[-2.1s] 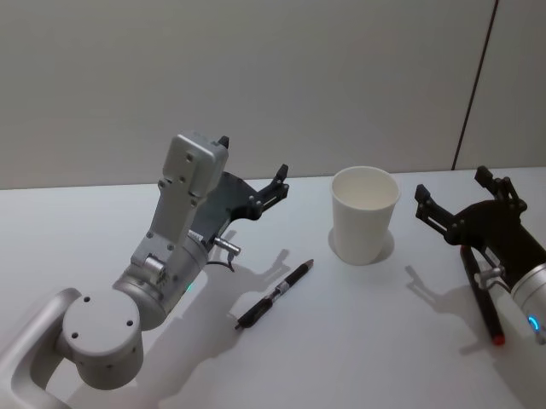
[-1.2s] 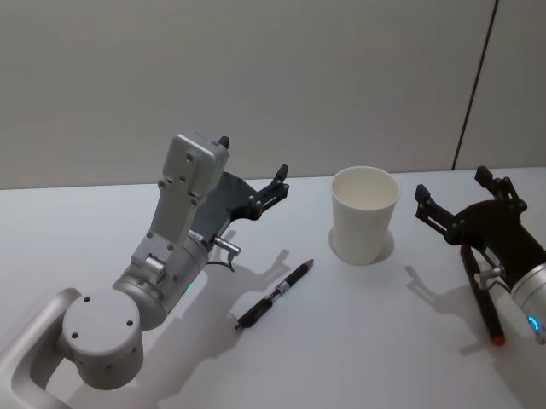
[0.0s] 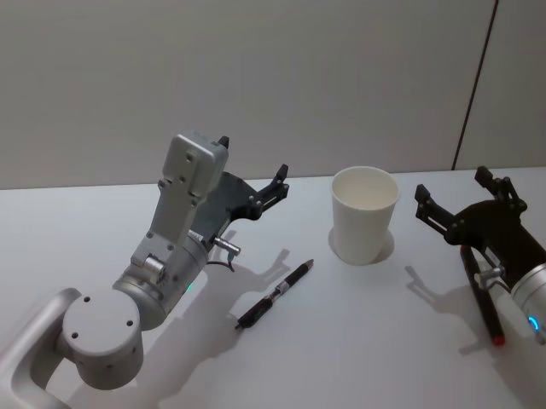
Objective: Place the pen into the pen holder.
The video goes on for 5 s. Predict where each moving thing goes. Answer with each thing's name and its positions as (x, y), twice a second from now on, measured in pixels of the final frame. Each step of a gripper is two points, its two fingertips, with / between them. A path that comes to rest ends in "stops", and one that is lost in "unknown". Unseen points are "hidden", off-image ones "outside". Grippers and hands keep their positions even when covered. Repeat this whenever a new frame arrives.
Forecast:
robot's right gripper: (420, 189)/(478, 171) (420, 189)/(478, 171) (421, 189)/(478, 170) (421, 197)/(474, 178) (429, 206)/(480, 189) (446, 215)/(497, 202) (455, 229)/(509, 220) (451, 245)/(504, 236) (437, 252)/(489, 241) (428, 256)/(480, 243) (425, 258)/(476, 244)

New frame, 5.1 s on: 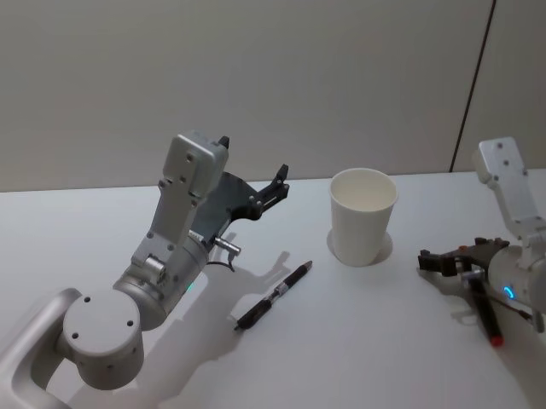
robot's right gripper: (424, 258)/(475, 244) (423, 258)/(474, 245) (424, 261)/(475, 247) (426, 265)/(477, 252) (428, 266)/(475, 255) (430, 267)/(473, 256) (432, 267)/(471, 257) (434, 267)/(468, 258) (437, 266)/(466, 259) (440, 266)/(464, 260) (444, 265)/(462, 260)

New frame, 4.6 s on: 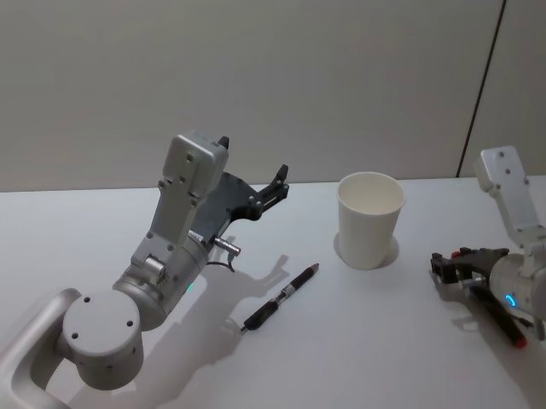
black marker with red ends: (488, 299) (489, 299) (487, 299) (484, 301) (483, 299) (486, 271) (496, 216) (514, 147) (541, 74) (537, 32) (456, 80)
robot's right gripper: (441, 266)/(464, 260) (444, 265)/(462, 261) (447, 264)/(460, 261) (449, 264)/(459, 262) (449, 263)/(458, 261) (454, 232)/(463, 229) (464, 162)/(475, 159) (490, 81)/(502, 79) outside outside (432, 12)/(444, 9)

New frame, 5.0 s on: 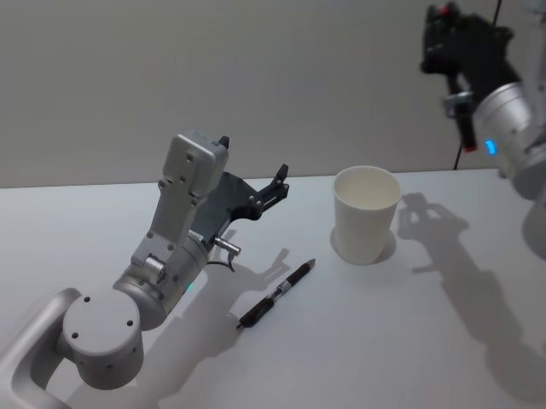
black marker with red ends: (456, 80) (394, 96) (369, 109) (360, 130) (355, 147) (351, 162) (351, 173) (353, 180) (354, 184) (351, 197) (350, 200)
robot's right gripper: (432, 12)/(444, 9) (367, 32)/(378, 29) (341, 46)/(352, 43) (332, 69)/(342, 66) (326, 90)/(336, 87) (323, 104)/(332, 101) (322, 118)/(331, 114) (326, 125)/(336, 122) (327, 128)/(337, 124) (316, 131)/(347, 119) (306, 136)/(358, 116)

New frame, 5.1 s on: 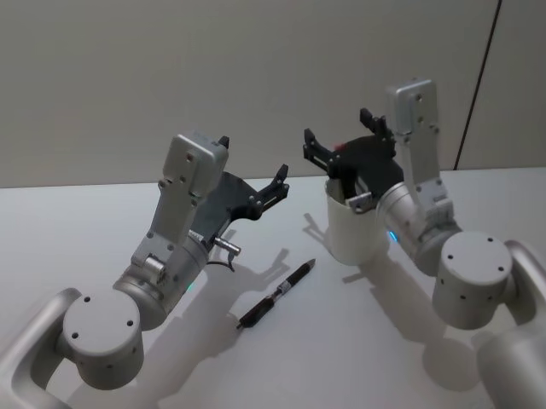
robot's left gripper: (226, 144)/(281, 171) (226, 144)/(281, 171) (226, 144)/(281, 171) (226, 144)/(281, 171) (226, 144)/(281, 171) (226, 144)/(281, 171) (226, 144)/(281, 171) (226, 144)/(281, 171) (226, 144)/(281, 171) (232, 152)/(285, 180) (246, 186)/(297, 216)
robot's right gripper: (309, 131)/(362, 111) (369, 88)/(428, 66) (426, 56)/(491, 31) (407, 59)/(469, 31) (416, 64)/(475, 30) (484, 57)/outside (461, 93)/(523, 64) (431, 157)/(489, 135) (420, 189)/(478, 171) stops

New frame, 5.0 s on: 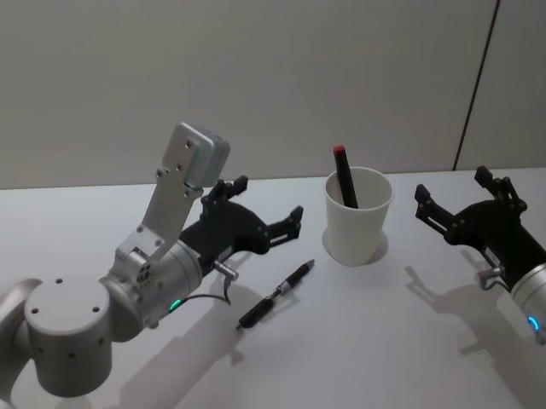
robot's left gripper: (246, 186)/(297, 216) (255, 237)/(305, 267) (254, 257)/(303, 288) (247, 271)/(296, 301) (239, 281)/(287, 309) (236, 290)/(283, 317) (236, 296)/(283, 325) (237, 299)/(283, 329) (240, 300)/(279, 326) (249, 306)/(266, 318) (252, 310)/(260, 315)

